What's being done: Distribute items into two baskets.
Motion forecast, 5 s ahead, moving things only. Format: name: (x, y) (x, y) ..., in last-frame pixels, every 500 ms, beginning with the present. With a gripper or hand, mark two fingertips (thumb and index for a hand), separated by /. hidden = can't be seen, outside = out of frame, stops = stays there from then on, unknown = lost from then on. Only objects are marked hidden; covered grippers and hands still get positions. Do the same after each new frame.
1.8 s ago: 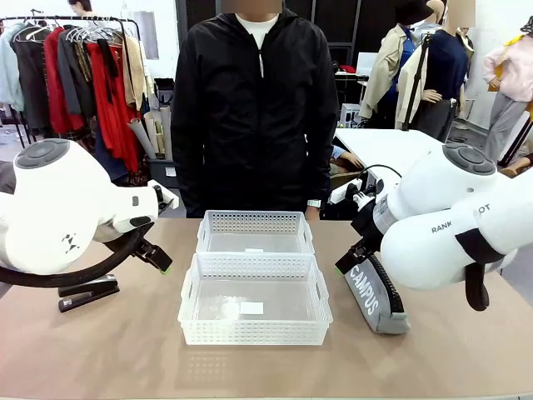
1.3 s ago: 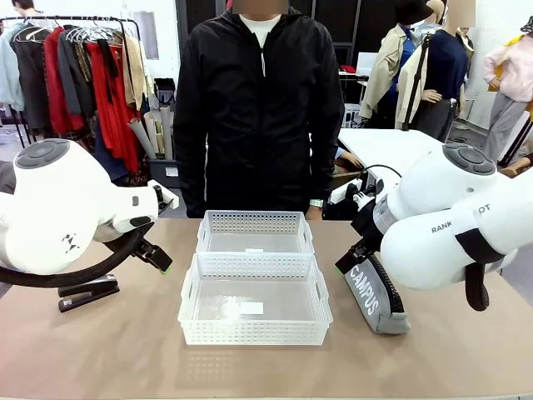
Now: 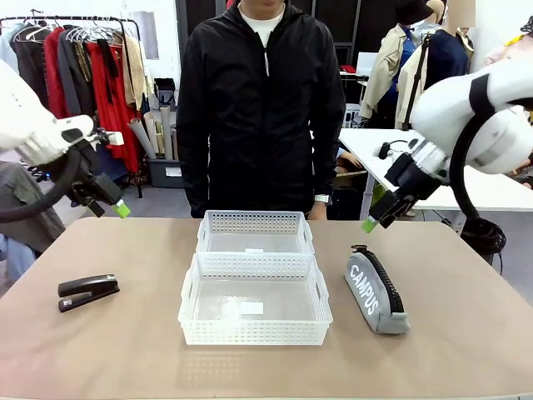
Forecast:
hand on the right: (310, 224)/(315, 235) (309, 216)/(312, 228) (311, 206)/(306, 215) (320, 197)/(321, 208) (332, 190)/(350, 204) (331, 207)/(358, 228) stops
robot's left gripper: (126, 215)/(103, 213) (94, 183)/(77, 195) (61, 173)/(44, 188) (3, 157)/outside outside outside (2, 143)/outside stops
robot's right gripper: (383, 226)/(365, 230) (404, 216)/(394, 204) (436, 204)/(432, 185) (465, 203)/(468, 181) (481, 199)/(488, 175) (487, 191)/(496, 167) (487, 190)/(497, 167) (487, 191)/(496, 168) (487, 191)/(496, 168) (472, 192)/(480, 170) (459, 209)/(455, 194)

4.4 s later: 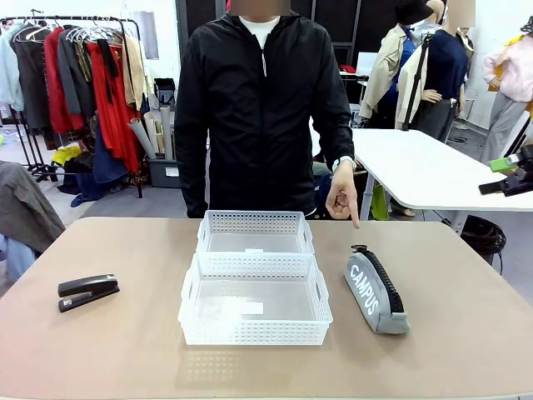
robot's right gripper: (477, 191)/(486, 168) (460, 205)/(459, 188) (450, 224)/(435, 215) (428, 234)/(401, 229) (412, 249)/(381, 249) (409, 263)/(376, 265) (401, 281)/(368, 284) (397, 295)/(363, 299) (397, 296)/(363, 299) (396, 295)/(362, 298) (386, 293)/(358, 295)

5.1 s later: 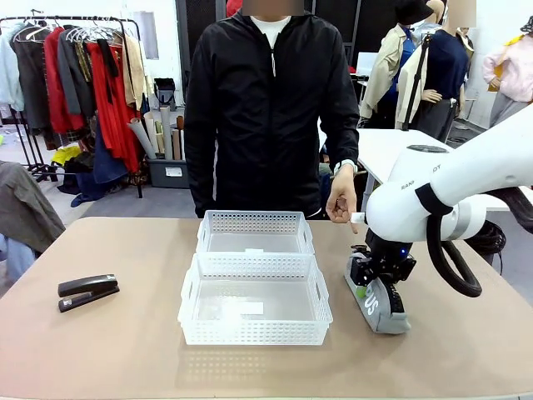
gray CAMPUS pencil case: (376, 291) (377, 291) (378, 292) (381, 286) (394, 258) (426, 223) (453, 194) stops
hand on the left: outside outside outside outside outside outside outside outside (271, 161)/(266, 173) (271, 166)/(262, 181) (272, 175)/(257, 193)
hand on the right: (328, 211)/(356, 233) (324, 216)/(343, 233) (319, 221)/(330, 233) (320, 227)/(326, 237) (317, 226)/(322, 237) stops
robot's right gripper: (385, 294)/(360, 295) (377, 296)/(369, 296) (374, 296)/(372, 296) (374, 295)/(372, 296) (389, 264)/(387, 264) (419, 230)/(418, 231) (446, 200)/(446, 202) (452, 199)/(452, 200) stops

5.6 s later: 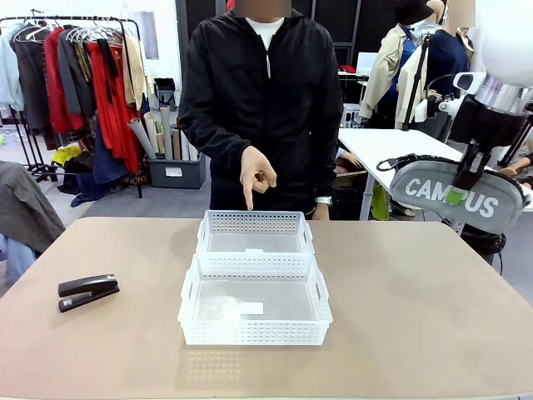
gray CAMPUS pencil case: (456, 194) (452, 205) (455, 226) (437, 243) (420, 251) (397, 257) (368, 266) (371, 270) (420, 265) (427, 268) (428, 267)
hand on the left: (273, 185)/(250, 208) (270, 183)/(246, 208) (270, 183)/(246, 208) (272, 184)/(249, 208) (274, 186)/(250, 209) (290, 170)/(269, 178) (316, 144)/(300, 127) (325, 126)/(311, 95) (308, 121)/(294, 93) (300, 122)/(288, 96) (301, 124)/(290, 98)
robot's right gripper: (451, 200)/(451, 201) (446, 212)/(446, 214) (449, 234)/(449, 236) (433, 249)/(434, 251) (416, 258)/(416, 260) (394, 260)/(394, 263) (361, 275)/(361, 278) (351, 280)/(352, 283) (426, 265)/(427, 267) (423, 274)/(424, 276) (424, 272)/(425, 274)

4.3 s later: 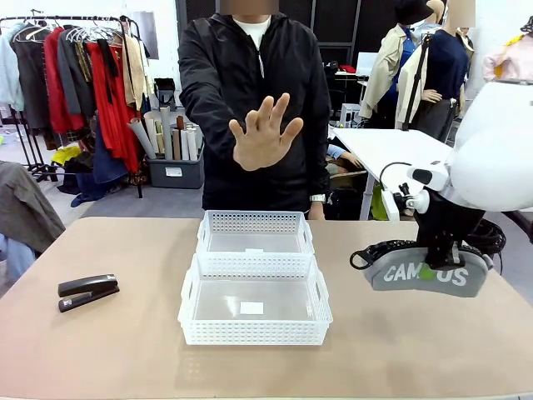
gray CAMPUS pencil case: (426, 269) (428, 267) (428, 267) (428, 267) (425, 264) (409, 253) (394, 241) (372, 229) (348, 214) (326, 207) (301, 206)
hand on the left: (300, 122)/(286, 95) (301, 123)/(290, 97) (300, 124)/(291, 99) (282, 159)/(268, 162) (268, 187)/(250, 212) (266, 187)/(249, 211) (264, 186)/(248, 211) (263, 185)/(247, 211) (268, 183)/(251, 208) (272, 181)/(253, 206) (273, 180)/(253, 205)
robot's right gripper: (423, 274)/(424, 277) (424, 272)/(425, 275) (424, 272)/(425, 275) (424, 272)/(425, 275) (424, 272)/(425, 275) (423, 270)/(424, 272) (396, 247)/(397, 249) (369, 233)/(370, 234) (349, 220)/(349, 222) (327, 213)/(328, 214) (301, 210)/(301, 212)

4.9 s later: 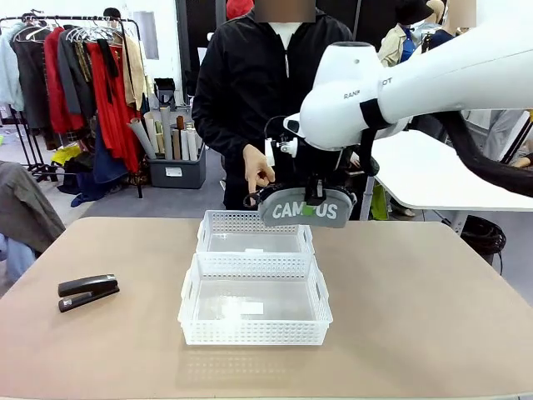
gray CAMPUS pencil case: (305, 206) (283, 205) (269, 206) (265, 207) (267, 209) (258, 221) (252, 229) (252, 236) (255, 241) stops
hand on the left: (273, 180)/(253, 205) (272, 181)/(253, 206) (269, 182)/(251, 207) (268, 182)/(249, 208) (266, 182)/(248, 208) (264, 183)/(246, 207) (254, 197)/(243, 212) outside outside outside outside
robot's right gripper: (305, 211)/(305, 213) (283, 209)/(283, 210) (268, 211)/(268, 212) (267, 211)/(267, 213) (268, 214)/(268, 216) (259, 225)/(259, 226) (253, 232)/(253, 234) (255, 240)/(255, 241) (257, 245)/(257, 246) (258, 243)/(258, 246) (262, 230)/(261, 242)

